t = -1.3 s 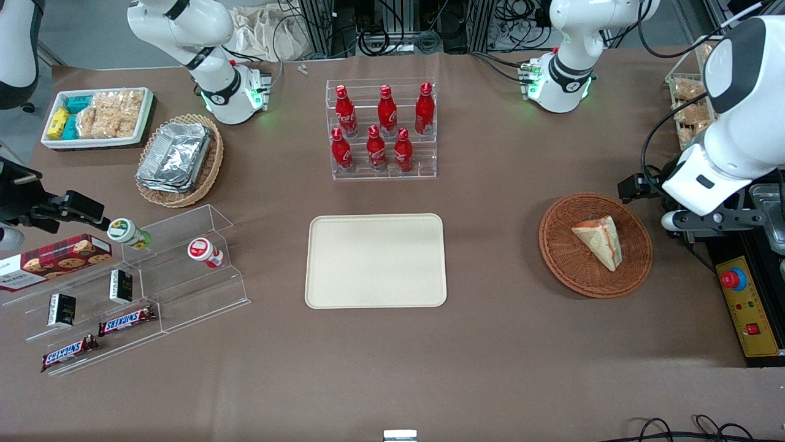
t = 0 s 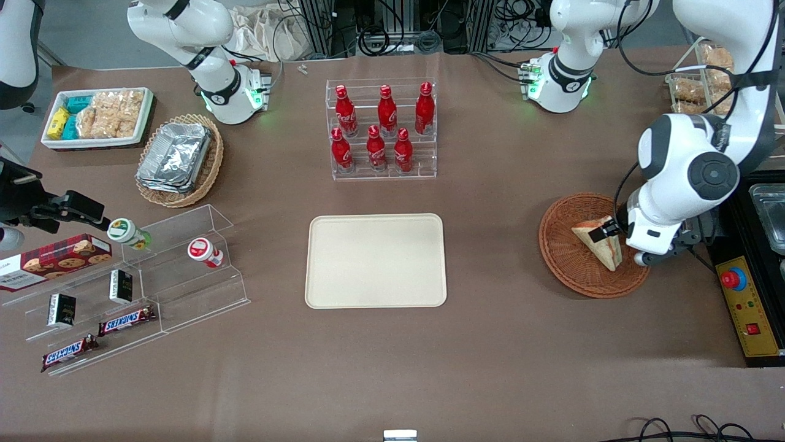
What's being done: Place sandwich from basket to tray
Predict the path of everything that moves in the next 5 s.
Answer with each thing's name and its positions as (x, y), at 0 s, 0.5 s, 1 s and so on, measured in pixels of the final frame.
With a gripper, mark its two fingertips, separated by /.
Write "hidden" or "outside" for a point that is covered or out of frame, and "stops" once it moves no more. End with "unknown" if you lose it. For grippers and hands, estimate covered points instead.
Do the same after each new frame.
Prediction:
triangular wrapped sandwich: (600, 241) (600, 241) (600, 241) (603, 242) (625, 238) (587, 230) hidden (433, 255) (431, 254) (430, 253) hidden
gripper: (596, 238)/(628, 222) (594, 238)/(622, 221) (586, 246)/(610, 226) (590, 245)/(602, 235) (623, 235)/(629, 230) (605, 222)/(613, 217) (483, 238)/(491, 235) (438, 254)/(445, 252) (428, 250)/(435, 248) (423, 246)/(434, 245) (420, 249)/(452, 243)

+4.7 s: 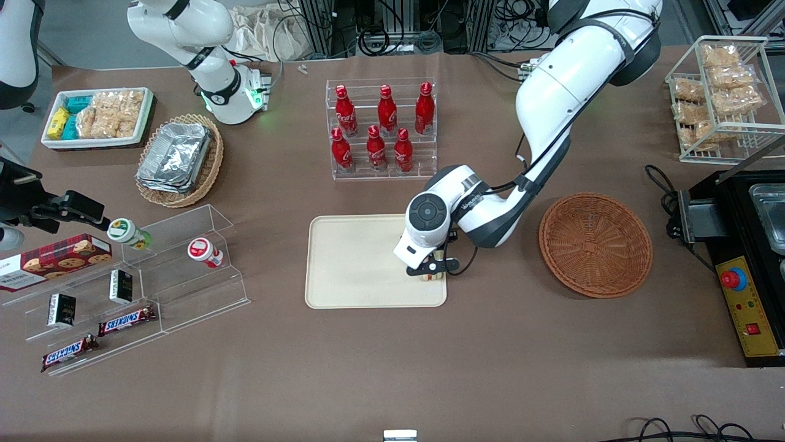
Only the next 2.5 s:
gripper: (420, 247)/(438, 244) (429, 253)/(462, 246) (492, 255)/(530, 240) (586, 244)/(628, 228) (624, 231)/(668, 219) (626, 224)/(669, 212)

